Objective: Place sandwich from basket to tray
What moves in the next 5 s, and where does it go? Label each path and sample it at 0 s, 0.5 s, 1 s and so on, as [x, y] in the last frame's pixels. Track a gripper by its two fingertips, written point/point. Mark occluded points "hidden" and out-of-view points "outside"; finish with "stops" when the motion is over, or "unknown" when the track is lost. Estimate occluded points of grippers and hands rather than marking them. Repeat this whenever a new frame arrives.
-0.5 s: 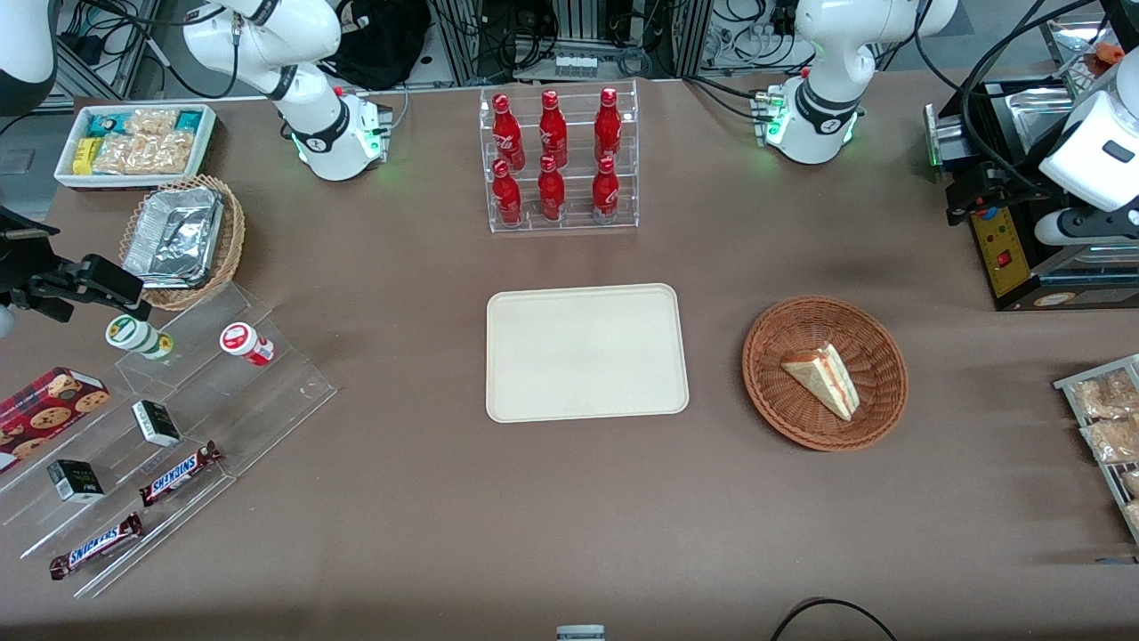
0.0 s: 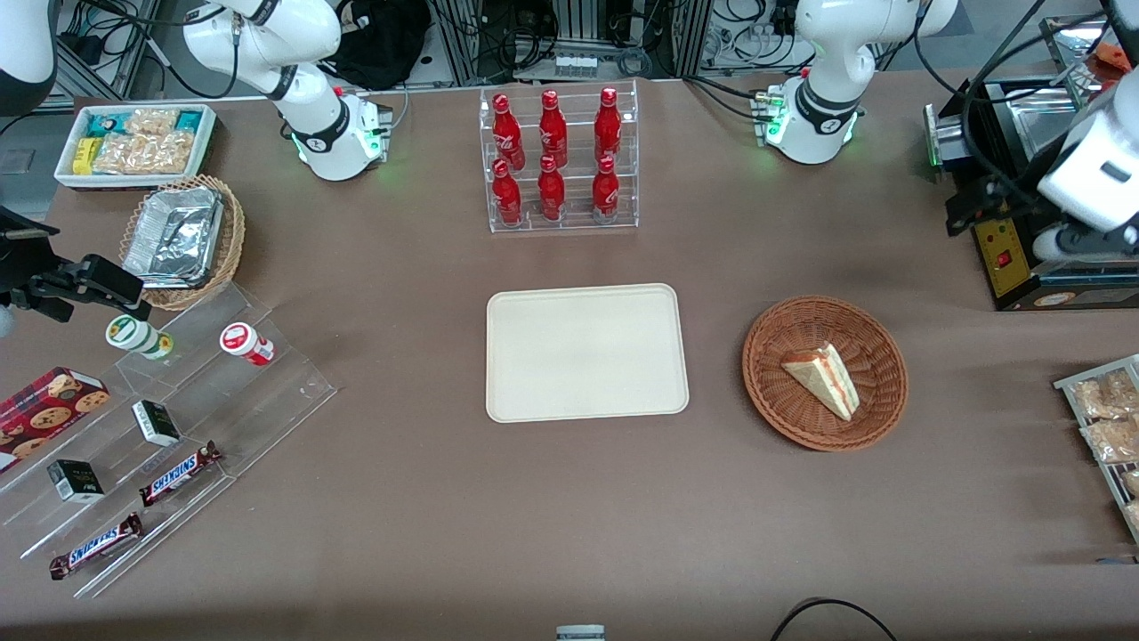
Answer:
triangular sandwich: [824, 379] [824, 379] [824, 379] [824, 379] [824, 379] [826, 379] [822, 374] [758, 349] [665, 349] [599, 345] [584, 340]
gripper: [953, 230]/[1028, 225] [908, 309]/[973, 303] [854, 364]/[900, 336] [826, 371]/[858, 336] [815, 380]/[844, 345] [811, 380]/[831, 357] [834, 362]/[840, 355] [747, 327]/[755, 323] [648, 323]/[656, 320] [594, 324]/[601, 322] [581, 322]/[588, 321]

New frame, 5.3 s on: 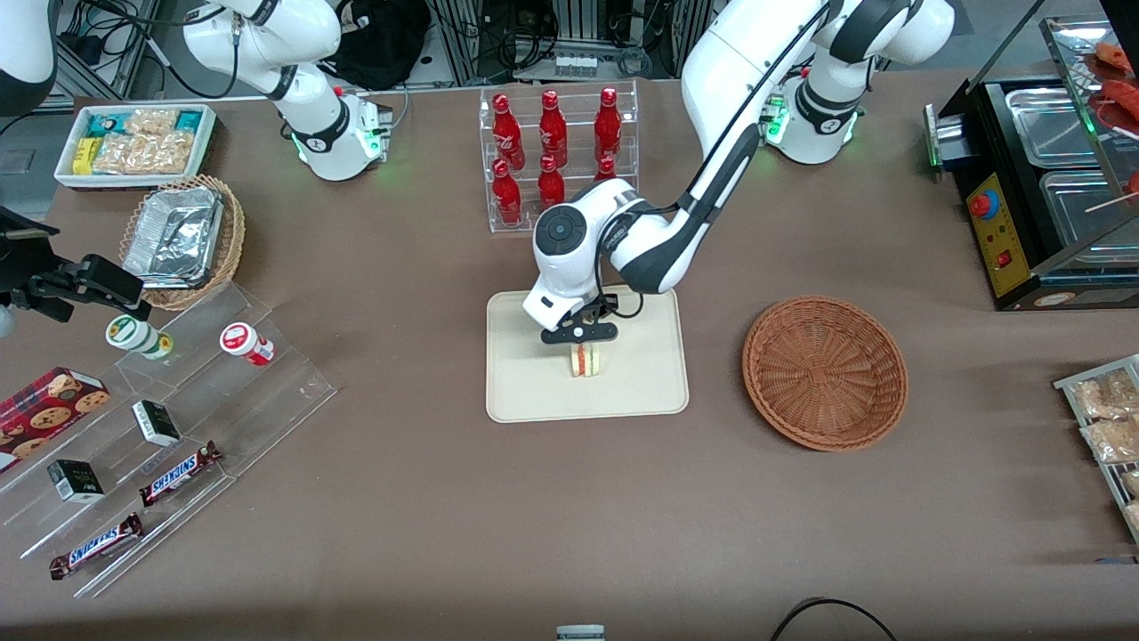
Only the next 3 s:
gripper: [581, 323]/[589, 322] [562, 325]/[602, 319] [635, 308]/[690, 287] [798, 276]/[863, 253] [924, 238]/[996, 224] [952, 222]/[1028, 212] [949, 226]/[1024, 217]

